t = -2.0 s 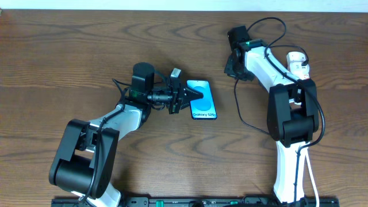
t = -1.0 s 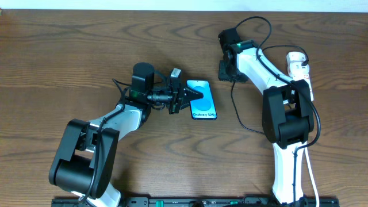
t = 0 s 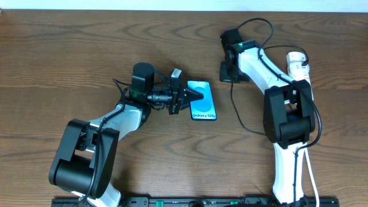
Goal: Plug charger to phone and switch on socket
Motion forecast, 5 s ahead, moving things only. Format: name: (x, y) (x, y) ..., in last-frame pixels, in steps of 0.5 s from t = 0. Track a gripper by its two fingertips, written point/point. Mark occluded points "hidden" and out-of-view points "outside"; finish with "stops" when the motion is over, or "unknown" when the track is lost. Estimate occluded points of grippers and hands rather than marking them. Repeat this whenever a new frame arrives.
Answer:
Galaxy smartphone with blue screen: (202, 101) (196, 95) (195, 88) (195, 80) stops
black charging cable: (262, 99) (267, 95) (262, 104) (260, 110) stops
robot's left gripper: (203, 97)/(203, 96) (197, 92)/(197, 92) (196, 83)/(196, 82) (196, 74)/(196, 73) (196, 74)/(196, 73) (196, 74)/(197, 74) (196, 74)/(197, 74) stops
robot's right gripper: (235, 77)/(235, 77) (228, 86)/(228, 86) (235, 110)/(235, 110) (210, 137)/(210, 137) (207, 128)/(207, 128) (206, 124)/(206, 124) (205, 124)/(205, 124) (205, 124)/(205, 124) (204, 123)/(204, 123) stops

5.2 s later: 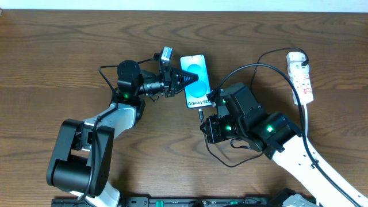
robot's right gripper: (203, 128)/(203, 128) (203, 130)/(203, 130) (203, 129)/(203, 129) (202, 128)/(202, 128) (202, 128)/(202, 128) (201, 127)/(201, 127) (202, 123)/(202, 123) (201, 120)/(204, 119) (208, 119)/(219, 115) (204, 121)/(217, 118) (207, 117)/(209, 117)

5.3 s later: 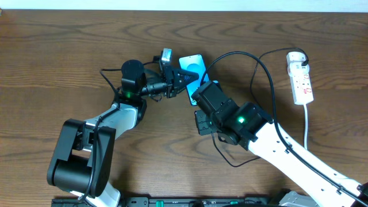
Galaxy smartphone with blue screen: (196, 79) (195, 76) (201, 79) (214, 76) (223, 70) (216, 74) (214, 81) (212, 87) (209, 91) stops
robot's left gripper: (198, 76)/(198, 76) (197, 73)/(198, 72) (203, 78)/(204, 77) (217, 77)/(217, 77) (227, 67)/(228, 67) (218, 72)/(219, 72) (215, 76)/(216, 76) (213, 86)/(214, 86) (207, 90)/(214, 88) (205, 91)/(215, 89) (202, 91)/(212, 89)
robot's right gripper: (207, 116)/(207, 116) (205, 113)/(205, 113) (200, 111)/(217, 107) (262, 104)/(304, 106) (296, 112)/(341, 119) (300, 110)/(342, 123) (287, 106)/(326, 119) (277, 98)/(315, 110) (268, 91)/(306, 103) stops

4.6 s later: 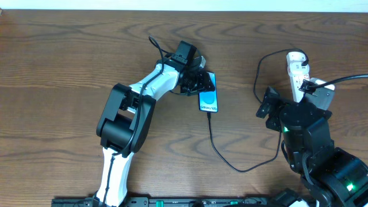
robot's left gripper: (205, 91)/(214, 89) (201, 91)/(212, 89) (198, 89)/(209, 88) (169, 80)/(186, 77) (96, 68)/(118, 58) (77, 111)/(106, 104) (71, 143)/(110, 136) (69, 147)/(108, 141) (70, 168)/(113, 167) (68, 196)/(114, 197) (69, 203)/(114, 205)
robot's right gripper: (268, 90)/(305, 102) (268, 90)/(305, 102) (263, 89)/(300, 100) (255, 93)/(292, 102) (249, 92)/(284, 100) (240, 89)/(271, 100) (265, 99)/(270, 101) (308, 92)/(308, 92) (338, 77)/(338, 77) (327, 69)/(327, 69) (317, 69)/(317, 69)

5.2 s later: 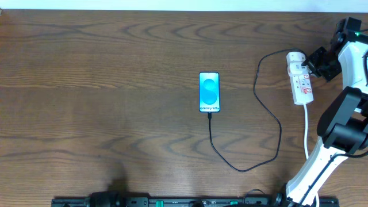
robot's left gripper: (69, 203)/(114, 205) (69, 203)/(114, 205) (69, 203)/(114, 205) (69, 203)/(114, 205) (69, 203)/(114, 205) (69, 204)/outside outside outside outside outside (76, 165)/(119, 173)
robot's right gripper: (317, 69)/(317, 69) (313, 71)/(313, 71) (312, 71)/(312, 71) (310, 73)/(310, 73) (308, 79)/(308, 79) (365, 43)/(365, 43) outside outside (367, 40)/(367, 40) outside (367, 53)/outside

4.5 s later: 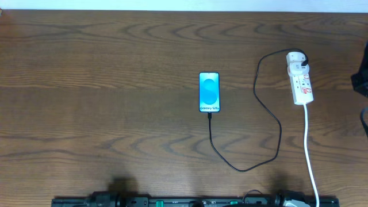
robot's left gripper: outside (76, 165)/(119, 173) (93, 119)/(129, 125) (99, 114)/(130, 117) (99, 116)/(130, 117) (98, 117)/(129, 118) (98, 117)/(129, 118) (97, 117)/(128, 118) (97, 117)/(128, 118) (93, 119)/(123, 116) (93, 119)/(123, 116)
robot's right gripper: outside (367, 53)/outside outside outside outside outside outside outside outside outside outside

